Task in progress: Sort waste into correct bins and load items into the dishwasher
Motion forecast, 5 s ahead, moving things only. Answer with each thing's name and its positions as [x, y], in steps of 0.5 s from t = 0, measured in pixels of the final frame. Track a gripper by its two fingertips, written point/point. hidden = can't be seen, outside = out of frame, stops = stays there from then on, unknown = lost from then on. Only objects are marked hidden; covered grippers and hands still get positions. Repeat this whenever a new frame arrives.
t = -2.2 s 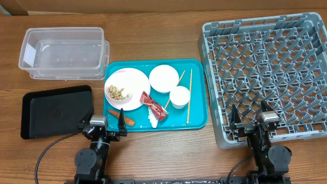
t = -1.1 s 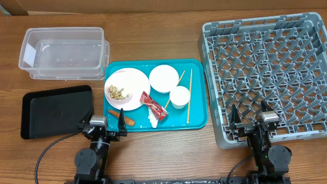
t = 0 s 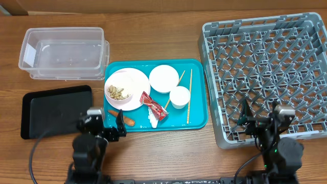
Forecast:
red snack wrapper: [154, 106] [154, 106] [154, 106] [154, 106] [151, 103] [99, 63] hidden hidden [78, 50] [78, 50] hidden
robot's left gripper: [94, 111]/[121, 110] [95, 101]/[122, 99] [118, 97]/[142, 90] [146, 112]/[165, 101] [155, 109]/[155, 109] [93, 50]/[93, 50] [88, 67]/[104, 56] [143, 115]/[163, 109] [147, 121]/[157, 119] [142, 105]/[142, 105] [86, 49]/[89, 46]
robot's right gripper: [245, 100]/[272, 102] [240, 101]/[268, 106] [237, 88]/[263, 94] [238, 88]/[265, 94] [239, 88]/[265, 93] [239, 88]/[265, 93] [239, 89]/[265, 94] stops

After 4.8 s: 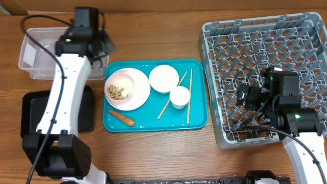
pink bowl: [120, 87] [120, 87] [120, 87] [120, 87] [120, 87] [122, 93] [110, 92] [94, 95] [83, 102] [82, 95] [82, 91]
rice and peanut scraps: [118, 91] [118, 91] [122, 91] [122, 91] [122, 91] [122, 98] [110, 96] [93, 100] [78, 109] [78, 110] [79, 112]
robot's left gripper: [104, 49]/[105, 49] [83, 55]/[96, 47] [136, 89]/[147, 87] [132, 87]/[142, 85] [132, 86]/[140, 84] [135, 91]/[135, 91] [129, 83]/[129, 83] [103, 83]/[103, 83] [83, 93]/[83, 93] [75, 85]/[75, 85] [73, 81]/[73, 81]

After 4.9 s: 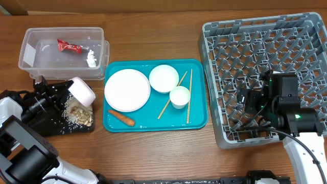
pink bowl: [82, 91] [82, 91] [81, 89] [81, 89] [113, 98] [124, 94] [124, 92] stops
white cup: [180, 97] [180, 97] [180, 97] [180, 97] [180, 97] [180, 97] [180, 97] [180, 97] [182, 92] [190, 66] [203, 59]
robot's left gripper: [73, 81]/[73, 81] [73, 81]/[73, 81] [71, 79]/[71, 78] [69, 78]/[69, 78] [121, 90]/[121, 90] [143, 90]/[144, 90] [135, 86]/[146, 84] [166, 82]/[178, 82] [166, 92]/[173, 93] [177, 66]/[177, 66] [196, 63]/[196, 63]
robot's right gripper: [238, 96]/[265, 102] [238, 96]/[265, 102] [238, 96]/[265, 102] [238, 96]/[265, 102] [238, 97]/[265, 103] [238, 95]/[265, 101] [238, 94]/[265, 99] [239, 92]/[265, 98] [238, 93]/[265, 99] [251, 72]/[274, 80] [214, 82]/[217, 72]

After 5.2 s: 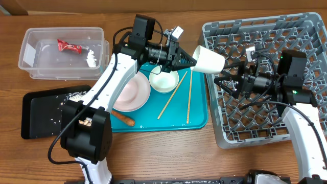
white cup: [208, 60] [212, 64] [213, 65] [217, 68] [227, 66] [267, 70] [309, 95] [307, 105] [303, 105] stops
robot's left gripper: [197, 63]/[197, 63] [201, 67]/[201, 67] [201, 68]/[201, 68] [206, 71]/[206, 71] [200, 72]/[205, 67] [146, 66]/[157, 62] [139, 64]/[151, 61] [138, 67]/[151, 63] [136, 67]/[151, 64] [135, 74]/[150, 71] [126, 80]/[142, 77]
robot's right gripper: [214, 80]/[218, 70] [213, 75]/[220, 63] [214, 78]/[217, 64] [215, 76]/[217, 65] [215, 72]/[220, 66] [278, 59]/[291, 68] [307, 94]/[316, 109] [306, 94]/[321, 116] [299, 74]/[312, 93] [204, 56]/[224, 55] [172, 75]/[187, 73]

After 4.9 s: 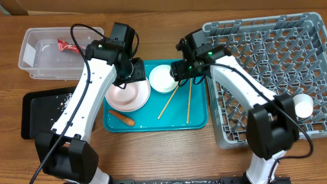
pink bowl: [124, 91] [124, 91] [124, 91] [124, 91] [124, 91] [124, 91] [124, 91] [124, 91] [124, 91] [126, 92] [140, 92]
white bowl: [164, 79] [165, 79] [169, 80] [233, 16] hidden [312, 49] [304, 54] [295, 59] [288, 63] stops
pale pink plate: [127, 90] [127, 90] [127, 90] [127, 90] [127, 90] [127, 90] [127, 90] [127, 90] [127, 90] [128, 90] [136, 90]
wooden chopstick: [172, 95] [173, 96] [179, 100] stops
robot's left gripper: [128, 80]/[143, 76] [119, 82]/[135, 78] [119, 83]/[135, 80] [117, 81]/[133, 78] [102, 76]/[117, 71] [102, 75]/[118, 70] [102, 75]/[118, 70] [101, 83]/[118, 77] [72, 101]/[90, 90] [65, 104]/[85, 90] [66, 105]/[85, 91]
robot's right gripper: [172, 73]/[188, 70] [178, 79]/[183, 79] [184, 78]/[184, 78] [282, 21]/[283, 21] outside [315, 53]/[315, 53] [275, 65]/[285, 67] [235, 41]/[253, 44] [151, 73]/[167, 66] [132, 96]/[144, 89] [157, 89]/[160, 88]

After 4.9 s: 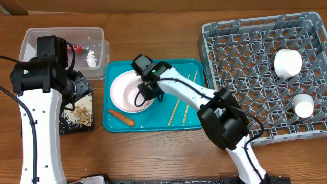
pink bowl: [137, 94] [154, 85] [184, 72] [246, 48] [308, 24] [279, 41] hidden hidden hidden [247, 60] [247, 60]
pale pink plate: [133, 91] [149, 84] [158, 80] [158, 80] [158, 80] [158, 80] [158, 80] [158, 81] [157, 82] [156, 83] [218, 35]
robot's left gripper: [66, 105]/[85, 91] [66, 105]/[85, 91] [65, 104]/[85, 90] [65, 104]/[85, 90] [64, 95]/[85, 79] [64, 97]/[85, 81] stops
robot's right gripper: [152, 93]/[154, 92] [175, 79]/[178, 78] [176, 76]/[176, 76] [212, 29]/[212, 29] [309, 33]/[309, 33] [281, 49]/[281, 49] [256, 65]/[261, 65] [220, 37]/[236, 38] [172, 65]/[185, 62] [179, 81]/[179, 81] [241, 19]/[241, 19]

